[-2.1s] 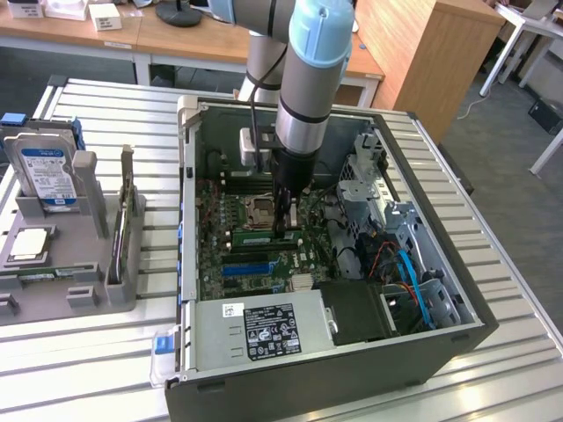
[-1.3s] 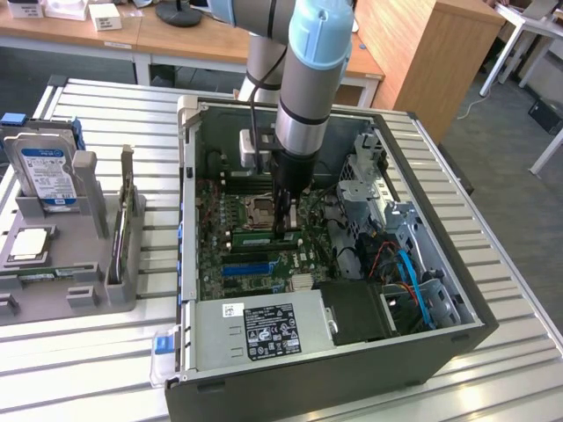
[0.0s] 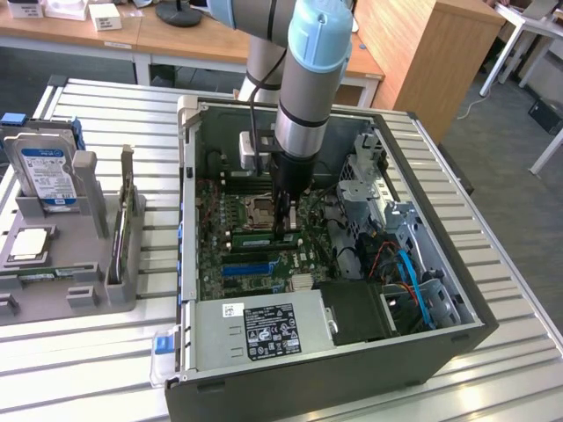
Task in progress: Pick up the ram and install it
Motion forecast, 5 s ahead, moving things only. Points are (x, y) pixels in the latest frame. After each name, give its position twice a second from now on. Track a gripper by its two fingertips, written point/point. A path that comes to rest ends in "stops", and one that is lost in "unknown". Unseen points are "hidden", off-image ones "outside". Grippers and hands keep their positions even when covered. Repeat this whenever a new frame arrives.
black robot gripper: (278, 240)/(278, 236) (278, 240)/(278, 236) (278, 241)/(278, 235) (279, 244)/(278, 233) (279, 241)/(278, 230) (280, 238)/(279, 228) (280, 236)/(279, 225) (280, 233)/(280, 223) (281, 231)/(280, 220) stops

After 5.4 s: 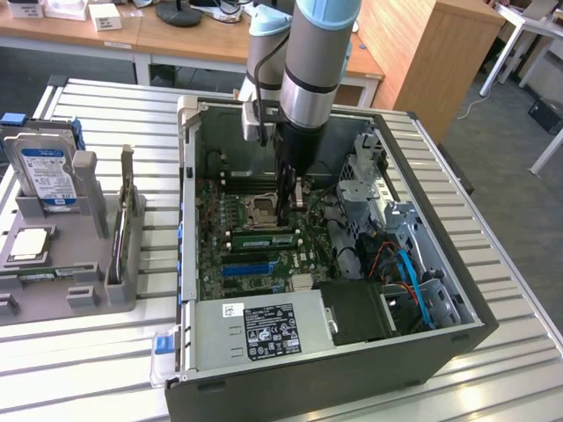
black robot gripper: (282, 225)/(281, 215) (283, 222)/(283, 211) (284, 219)/(283, 209) (284, 219)/(283, 208) (284, 219)/(283, 209) (284, 218)/(283, 211) (283, 216)/(283, 212) (284, 216)/(284, 213) (287, 216)/(287, 213) (292, 216)/(292, 213) (297, 216)/(297, 213)

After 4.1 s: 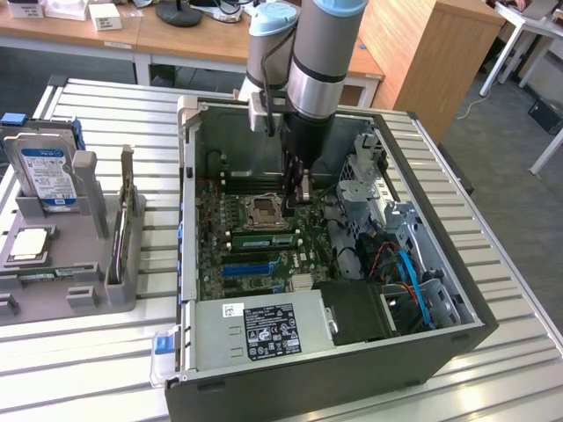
black robot gripper: (288, 216)/(288, 213) (293, 216)/(293, 213) (297, 217)/(297, 213) (297, 217)/(297, 214) (298, 218)/(298, 214) (299, 219)/(299, 215) stops

